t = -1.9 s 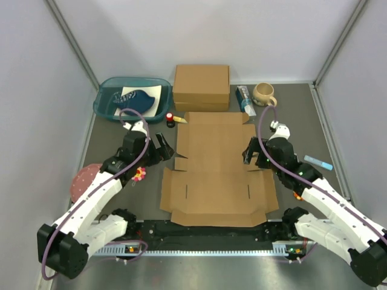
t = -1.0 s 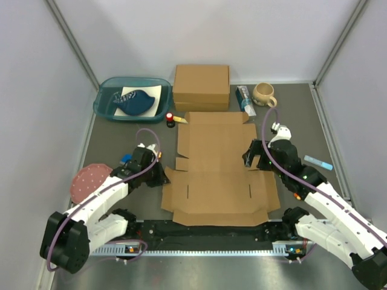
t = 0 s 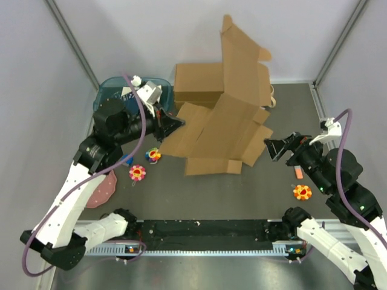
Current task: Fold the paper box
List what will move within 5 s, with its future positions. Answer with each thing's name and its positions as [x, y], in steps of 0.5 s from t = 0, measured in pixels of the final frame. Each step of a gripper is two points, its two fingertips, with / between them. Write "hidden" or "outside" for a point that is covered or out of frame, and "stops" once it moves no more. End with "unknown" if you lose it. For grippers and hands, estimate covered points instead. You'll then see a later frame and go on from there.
flat cardboard box blank: [225, 116] [250, 119] [258, 140] [254, 157] [254, 157] [254, 157] [244, 141] [232, 135] [235, 145] [238, 156] [233, 162]
robot's left gripper: [184, 122]/[184, 122] [207, 105]/[207, 105] [204, 97]/[212, 99] [174, 131]/[190, 125] [187, 176]/[202, 166] [211, 174]/[211, 174] [207, 127]/[207, 127] [199, 135]/[199, 135] [183, 129]/[183, 129] [207, 129]/[207, 129] [171, 109]/[189, 106]
robot's right gripper: [266, 138]/[285, 139] [269, 141]/[289, 141] [272, 144]/[292, 143] [266, 148]/[287, 148] [257, 152]/[277, 153] [256, 152]/[276, 152] [264, 145]/[283, 144] [273, 154]/[287, 142] [276, 163]/[289, 147] [276, 168]/[290, 151] [268, 162]/[283, 148]

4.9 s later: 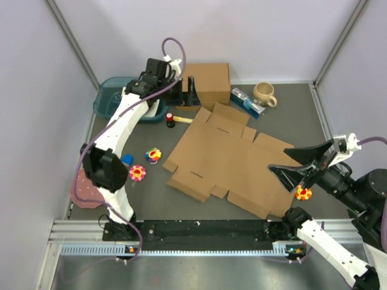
flat cardboard box blank: [233, 162] [233, 162] [233, 162] [235, 165] [227, 146] [216, 127] [233, 157] [234, 151] [233, 143] [230, 146] [228, 151]
robot's left gripper: [183, 104]/[200, 104] [164, 172]/[179, 158] [173, 190]/[186, 174] [186, 186]/[187, 184] [182, 146]/[182, 146] [192, 128]/[192, 128] [188, 135]/[188, 135] [185, 140]/[185, 140] [182, 116]/[182, 116] [167, 122]/[179, 120] [180, 169]/[195, 165]
robot's right gripper: [269, 163]/[284, 149] [259, 156]/[276, 147] [255, 156]/[271, 150] [256, 156]/[272, 150] [264, 154]/[281, 147] [273, 154]/[290, 143] [276, 156]/[292, 143] [276, 163]/[292, 150] [264, 159]/[283, 151] [257, 158]/[276, 153] [254, 157]/[272, 153]

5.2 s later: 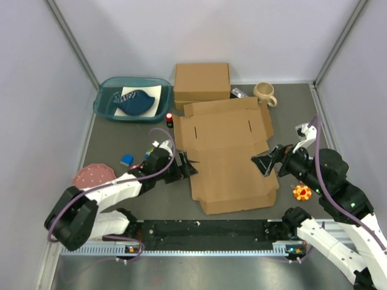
flat cardboard box blank: [227, 153] [226, 155] [218, 169] [215, 185] [215, 185] [215, 185] [217, 184] [227, 190] [227, 194] [227, 195] [228, 197]
robot's left gripper: [182, 176]/[196, 171] [194, 177]/[194, 177] [179, 182]/[179, 182] [163, 170]/[182, 170] [181, 124]/[193, 121] [185, 125]/[195, 124] [192, 126]/[192, 126] [190, 137]/[190, 137] [194, 135]/[194, 135] [195, 139]/[195, 139] [196, 139]/[196, 139]
robot's right gripper: [252, 156]/[270, 152] [252, 157]/[269, 153] [249, 162]/[267, 157] [247, 159]/[265, 155] [237, 151]/[254, 148] [230, 149]/[247, 147] [229, 147]/[245, 146] [227, 136]/[244, 134] [218, 138]/[233, 131] [213, 131]/[225, 120] [210, 138]/[219, 127]

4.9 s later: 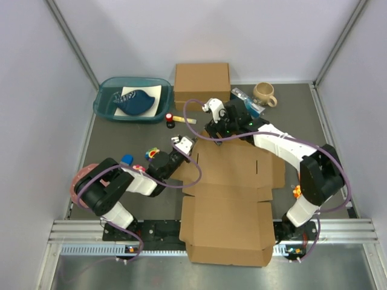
flat cardboard box blank: [228, 197] [227, 196] [210, 198] [205, 200] [206, 202] [207, 203] [210, 204] [213, 206] [214, 206] [212, 209] [212, 209]
robot's left gripper: [196, 139]/[196, 139] [195, 138]/[195, 138] [181, 124]/[194, 129] [162, 139]/[177, 140] [163, 147]/[176, 146] [168, 166]/[179, 165] [174, 174]/[180, 174] [183, 178]/[184, 178] [191, 184]/[197, 187] [179, 157]/[196, 162] [164, 145]/[180, 146]
robot's right gripper: [211, 138]/[220, 127] [210, 137]/[213, 132] [214, 139]/[214, 139] [219, 143]/[219, 143] [222, 146]/[222, 146] [221, 146]/[221, 146] [222, 147]/[222, 147] [221, 148]/[221, 148] stops

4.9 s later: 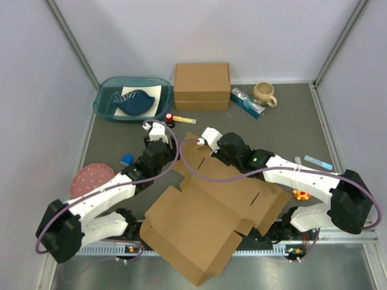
flat cardboard box blank: [212, 209] [212, 209] [220, 196] [226, 186] [228, 183] [229, 187] [229, 188] [228, 189] [229, 193] [231, 196] [232, 197]
robot's left gripper: [162, 145]/[177, 145] [171, 143]/[184, 144] [188, 142]/[188, 142] [187, 144]/[187, 144] [182, 149]/[185, 150] [183, 144]/[192, 145] [190, 142]/[193, 143] [192, 144]/[192, 144] [200, 157]/[200, 157] [202, 161]/[202, 161] [204, 167]/[204, 167]
robot's right gripper: [221, 151]/[221, 151] [222, 151]/[222, 151] [224, 143]/[224, 143] [224, 131]/[224, 131] [224, 137]/[224, 137] [227, 141]/[227, 141] [228, 142]/[228, 142] [229, 141]/[229, 141] [231, 144]/[231, 144] [231, 147]/[231, 147] [232, 153]/[232, 153]

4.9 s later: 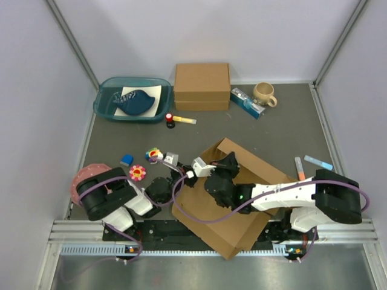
flat cardboard box blank: [232, 197] [233, 197] [234, 197] [234, 198] [234, 198] [234, 198] [234, 198] [232, 192] [229, 190] [226, 190] [227, 194]
robot's left gripper: [204, 166]/[204, 166] [197, 177]/[201, 178] [189, 160]/[200, 164] [198, 162]/[210, 169] [201, 160]/[217, 168] [207, 154]/[222, 163] [218, 156]/[220, 157] [215, 152]/[216, 152] [212, 145]/[212, 145] [207, 151]/[207, 151] [206, 155]/[206, 155]
robot's right gripper: [232, 153]/[232, 153] [231, 155]/[231, 155] [232, 155]/[232, 155] [232, 156]/[232, 156] [232, 156]/[232, 156] [232, 156]/[232, 156] [231, 156]/[231, 156] [225, 160]/[234, 151] [229, 152]/[246, 141] [237, 138]/[241, 137] [230, 145]/[232, 144]

